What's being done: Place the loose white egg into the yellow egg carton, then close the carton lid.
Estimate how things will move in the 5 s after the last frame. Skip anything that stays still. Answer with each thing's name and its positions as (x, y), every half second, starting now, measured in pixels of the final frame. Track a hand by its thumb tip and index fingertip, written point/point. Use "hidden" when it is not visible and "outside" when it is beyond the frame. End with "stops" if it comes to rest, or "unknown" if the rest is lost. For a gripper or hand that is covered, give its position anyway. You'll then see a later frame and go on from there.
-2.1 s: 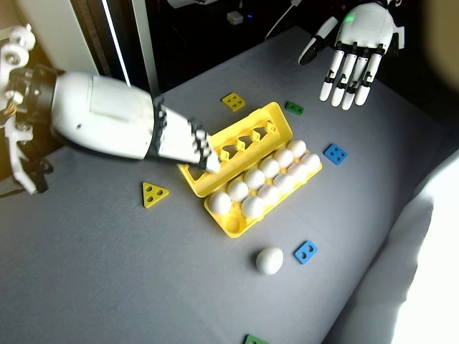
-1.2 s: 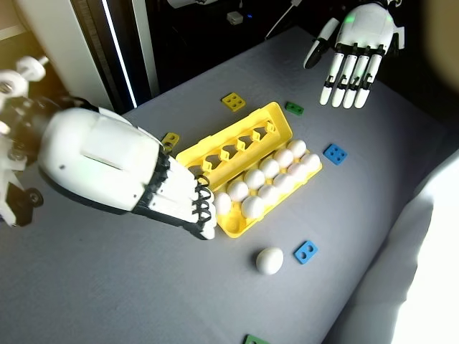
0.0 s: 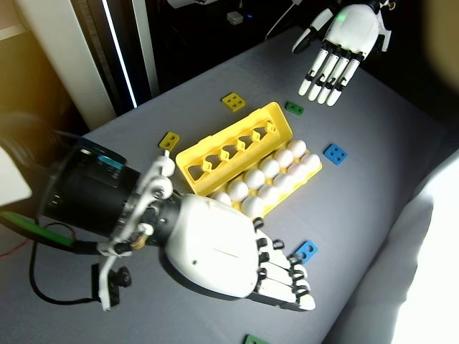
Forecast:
left robot hand: (240, 229)/(288, 264) (257, 237)/(302, 269) (273, 244)/(316, 274) (287, 242)/(330, 269) (292, 239)/(334, 265) (291, 243)/(332, 270) (284, 245)/(322, 270) (279, 245)/(315, 267) (275, 245)/(310, 265) (272, 245)/(306, 263) (269, 247)/(300, 265)
right robot hand: (295, 52)/(301, 93) (290, 50)/(294, 93) (285, 48)/(286, 92) (281, 49)/(281, 93) (281, 51)/(280, 95) stops

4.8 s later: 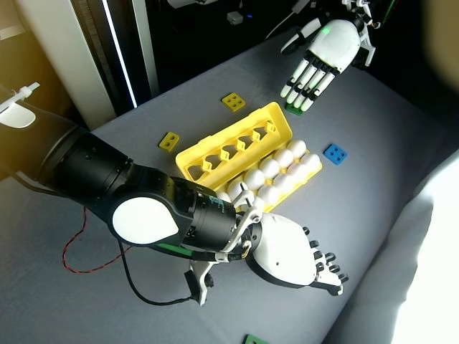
left robot hand: (271, 244)/(303, 262) (263, 252)/(293, 272) (259, 253)/(287, 271) (267, 257)/(298, 277) (274, 258)/(306, 276) (282, 247)/(312, 265) (272, 252)/(301, 271) (269, 252)/(297, 269) (267, 252)/(293, 269) (260, 254)/(286, 269) (260, 252)/(284, 264)

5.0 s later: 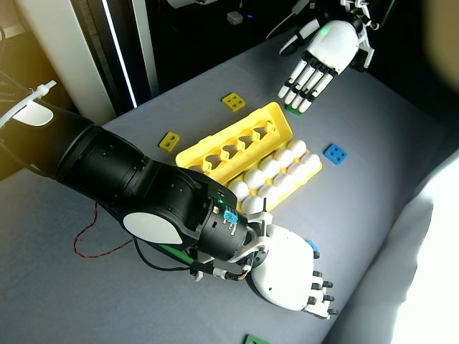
left robot hand: (260, 252)/(284, 264) (261, 252)/(284, 263) (256, 248)/(280, 260) (250, 233)/(275, 246) (247, 216)/(272, 229) (225, 219)/(250, 232) (228, 215)/(255, 229) (224, 216)/(250, 230) (225, 216)/(251, 229) (225, 215)/(252, 229) (229, 201)/(265, 229)

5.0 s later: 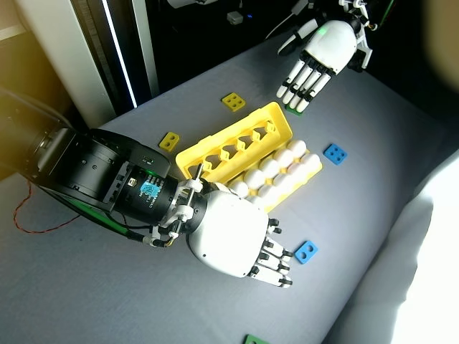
yellow egg carton lid: (235, 149) (235, 149) (235, 149) (235, 149) (235, 149) (235, 149) (240, 149) (258, 159) (262, 170) (266, 179) (266, 179)
left robot hand: (229, 201)/(265, 229) (247, 173)/(290, 196) (248, 145)/(297, 162) (188, 136)/(241, 151) (157, 147)/(216, 171) (151, 147)/(213, 174) (147, 146)/(209, 173) (147, 143)/(208, 169) stops
right robot hand: (280, 54)/(278, 96) (277, 53)/(276, 96) (273, 54)/(272, 96) (266, 57)/(264, 99) (262, 61)/(259, 103) (258, 63)/(253, 105) (257, 63)/(253, 105) (265, 66)/(264, 109) (271, 71)/(272, 114) (279, 70)/(283, 112) (291, 41)/(298, 81)

